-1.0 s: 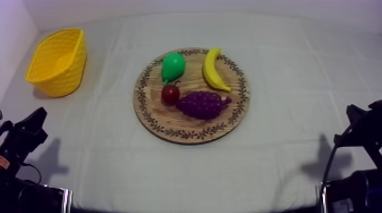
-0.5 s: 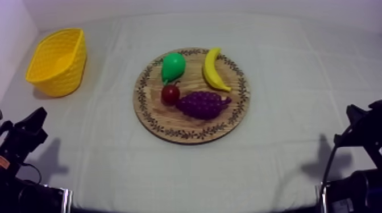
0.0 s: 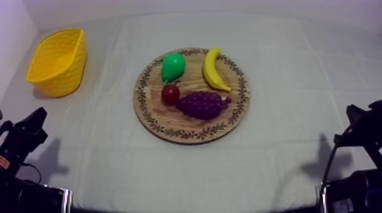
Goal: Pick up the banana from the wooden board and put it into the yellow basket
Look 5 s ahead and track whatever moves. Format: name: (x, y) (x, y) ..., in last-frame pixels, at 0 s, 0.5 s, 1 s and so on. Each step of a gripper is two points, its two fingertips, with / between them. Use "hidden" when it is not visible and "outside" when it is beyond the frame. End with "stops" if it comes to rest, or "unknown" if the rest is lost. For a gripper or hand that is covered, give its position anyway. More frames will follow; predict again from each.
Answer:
yellow toy banana: (213, 71) (213, 71) (213, 71) (213, 71) (213, 71) (213, 71) (213, 71) (213, 71) (213, 71) (214, 70) (198, 52)
robot's left gripper: (45, 111)/(45, 111) (47, 109)/(47, 109) (41, 61)/(41, 61) (78, 0)/outside outside (189, 33)/(196, 33) (183, 39)/(219, 40) (189, 57)/(222, 57) (198, 66)/(227, 66) (204, 72)/(221, 72) (198, 47)/(213, 46)

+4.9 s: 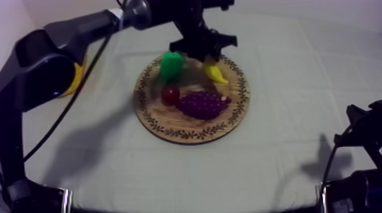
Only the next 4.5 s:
yellow toy banana: (211, 64) (149, 4) (85, 37) (41, 62) (44, 68) hidden hidden hidden hidden hidden
robot's left gripper: (202, 59)/(216, 58) (137, 1)/outside (63, 28)/(76, 23) (32, 60)/(43, 55) (34, 58)/(50, 54) (24, 49)/(45, 42) (1, 53)/(8, 50) (17, 92)/(17, 92) (32, 113)/(32, 113) (32, 112)/(32, 112)

